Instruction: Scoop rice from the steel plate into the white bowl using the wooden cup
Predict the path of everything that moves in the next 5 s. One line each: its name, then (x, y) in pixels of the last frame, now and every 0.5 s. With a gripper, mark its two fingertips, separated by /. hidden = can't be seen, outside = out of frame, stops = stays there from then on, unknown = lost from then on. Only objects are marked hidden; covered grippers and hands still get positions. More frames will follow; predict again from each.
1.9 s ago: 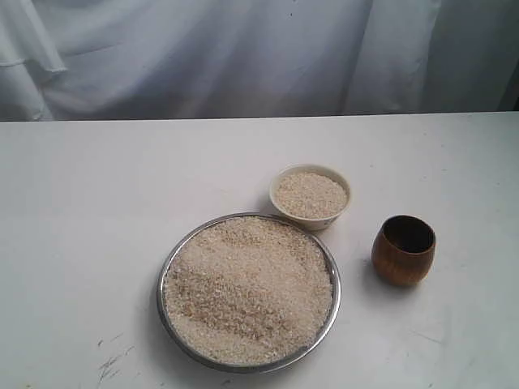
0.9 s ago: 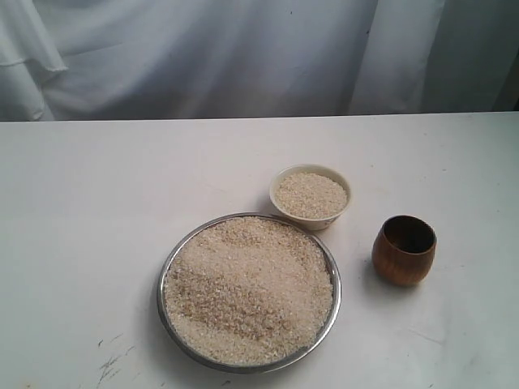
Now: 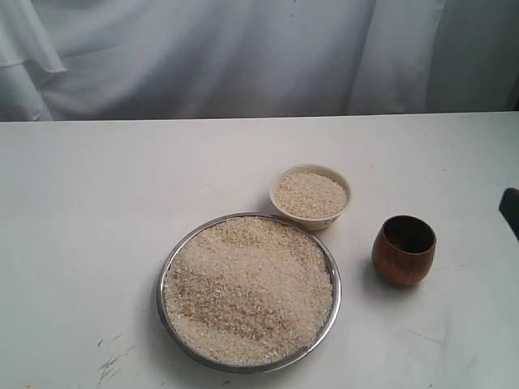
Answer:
wooden cup: (403, 250) (403, 250) (403, 250) (403, 250) (403, 250) (403, 250) (403, 250) (403, 249) (399, 237) (396, 199) (377, 172)
robot's right gripper: (513, 199)/outside (419, 192)/(514, 160) (384, 254)/(460, 227) (378, 294)/(447, 271) (371, 264)/(435, 244) (365, 258)/(426, 240) (368, 256)/(430, 240) (369, 261)/(423, 245) (367, 263)/(412, 248) (372, 221)/(421, 202) (386, 219)/(411, 160)

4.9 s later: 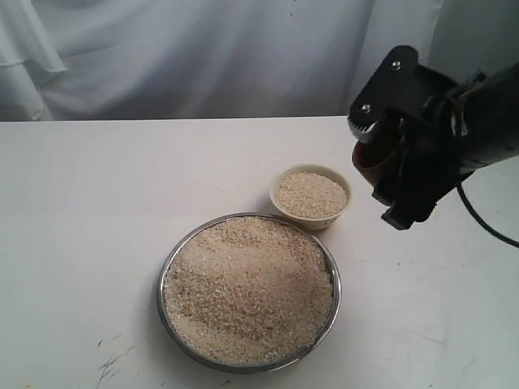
wooden cup: (383, 163) (354, 208) hidden hidden hidden (272, 259) (259, 267) (244, 275) (222, 281) (211, 261) (213, 224)
steel plate of rice: (249, 292) (249, 292) (249, 292) (249, 292) (249, 292) (249, 292) (238, 298) (225, 303) (210, 306) (204, 307) (204, 307)
robot's right gripper: (384, 195)/(418, 141) (350, 238)/(351, 176) (293, 234)/(271, 179) (304, 234)/(270, 188) (307, 257)/(270, 217) (293, 284)/(253, 246) (270, 307)/(236, 265) (250, 319)/(222, 273) (217, 331)/(201, 279) (182, 309)/(182, 257) (170, 278)/(171, 225)

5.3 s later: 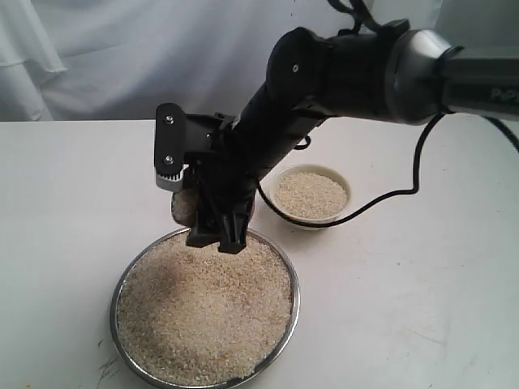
wooden cup: (213, 202) (284, 160) (337, 133) (339, 139) (340, 144) (330, 153) (305, 166) (280, 180) (239, 193) (177, 206) (167, 224)
robot's right gripper: (193, 240)/(193, 186) (278, 186)/(277, 136) (324, 164)/(320, 116) (342, 164)/(325, 121) (338, 162)/(312, 123) (349, 161)/(316, 126) (341, 141)/(304, 110) (323, 176)/(304, 129) (240, 211)/(210, 163) (195, 227)/(147, 202) (182, 236)/(129, 221)

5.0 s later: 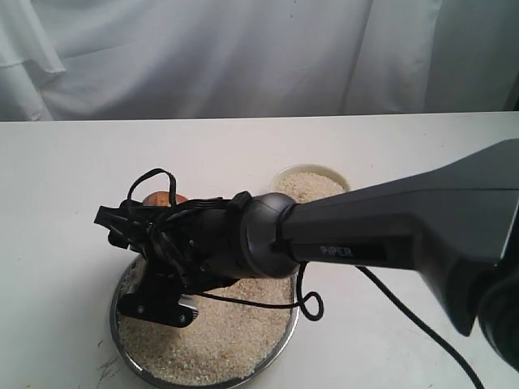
wooden cup: (167, 224) hidden hidden hidden hidden (223, 285) (216, 272) (218, 237) (275, 174) (321, 141) (333, 139)
robot's right gripper: (182, 236)/(129, 221) (195, 264)/(143, 251) (201, 284)/(153, 260) (217, 297)/(174, 264) (216, 312)/(180, 270) (215, 320)/(183, 273) (207, 306)/(179, 257) (212, 280)/(187, 229) (272, 206)/(258, 157) (313, 166)/(297, 120) (329, 167)/(306, 125)

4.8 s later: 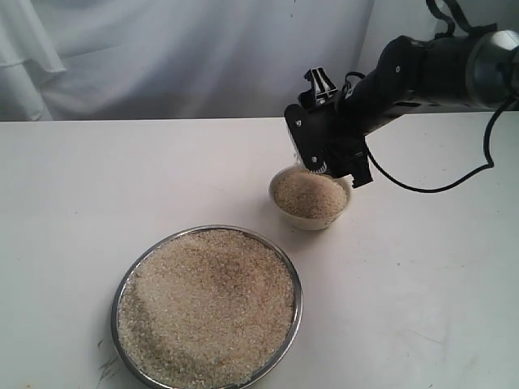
wooden cup: (330, 139) (338, 138) (333, 135) (328, 132) (327, 128) (329, 115) (337, 88) (345, 61) (408, 170) (357, 236) (358, 236)
robot's right gripper: (322, 168)/(302, 124) (338, 164)/(312, 125) (336, 163)/(305, 128) (339, 158)/(303, 128) (340, 154)/(300, 128) (338, 145)/(295, 123) (335, 130)/(293, 103) (311, 82)/(356, 40) (367, 161)/(424, 152) (320, 232)/(365, 212) (324, 234)/(368, 212)

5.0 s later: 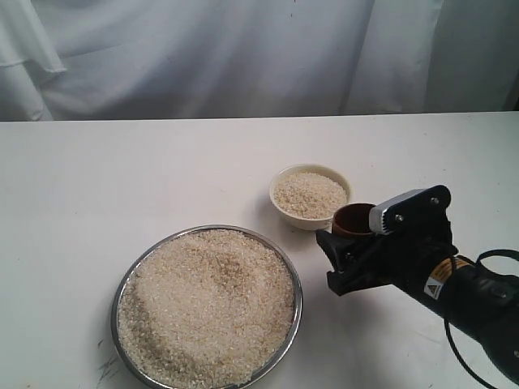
wooden cup: (358, 236) (359, 241) (357, 247) (353, 245) (351, 245) (352, 248) (353, 253) stops
robot's right gripper: (324, 234)/(368, 212) (325, 245)/(369, 223) (323, 244)/(367, 223) (317, 246)/(358, 224) (316, 245)/(358, 222) (313, 247)/(361, 221) (310, 229)/(362, 201) (342, 126)/(369, 111) (485, 61)/(485, 61) outside outside

